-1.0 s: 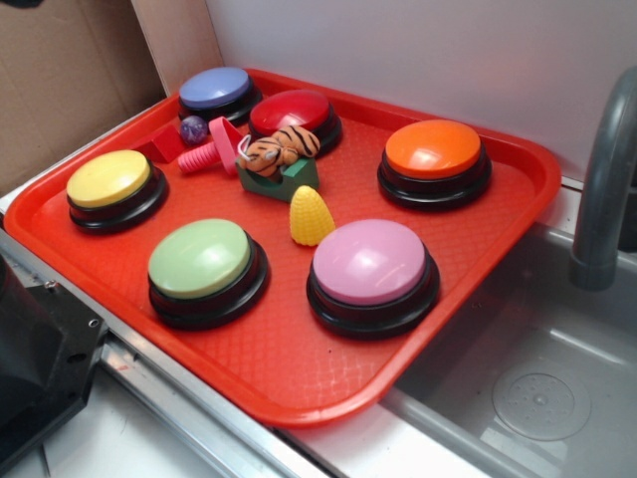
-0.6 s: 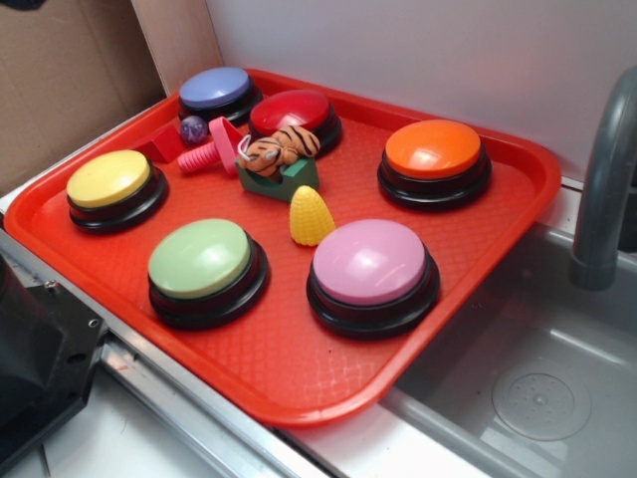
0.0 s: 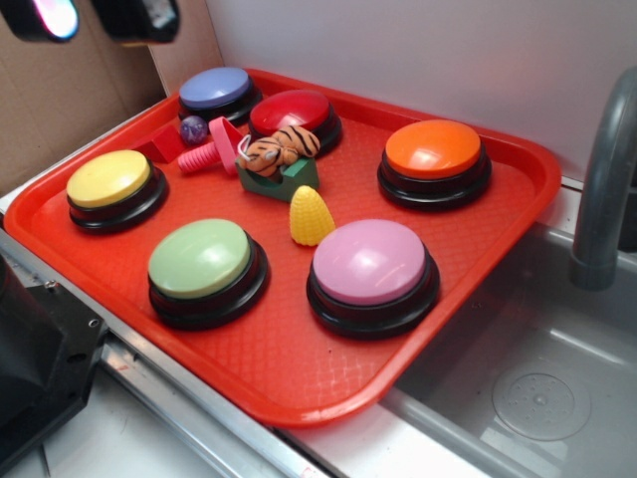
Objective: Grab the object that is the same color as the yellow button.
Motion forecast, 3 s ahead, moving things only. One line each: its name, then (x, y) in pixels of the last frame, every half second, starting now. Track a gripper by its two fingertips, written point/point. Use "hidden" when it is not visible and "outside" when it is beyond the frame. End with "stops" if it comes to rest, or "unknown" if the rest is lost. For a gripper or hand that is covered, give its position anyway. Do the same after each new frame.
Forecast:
yellow toy corn: (312, 217) (312, 217) (312, 217) (314, 217) (324, 216) (331, 202) (297, 164)
robot's right gripper: (71, 41)/(148, 40) (175, 106)/(265, 92) (250, 168)/(336, 153) (283, 200)/(366, 194) (298, 228)/(377, 224) (314, 231)/(372, 228) (277, 182)/(335, 175)

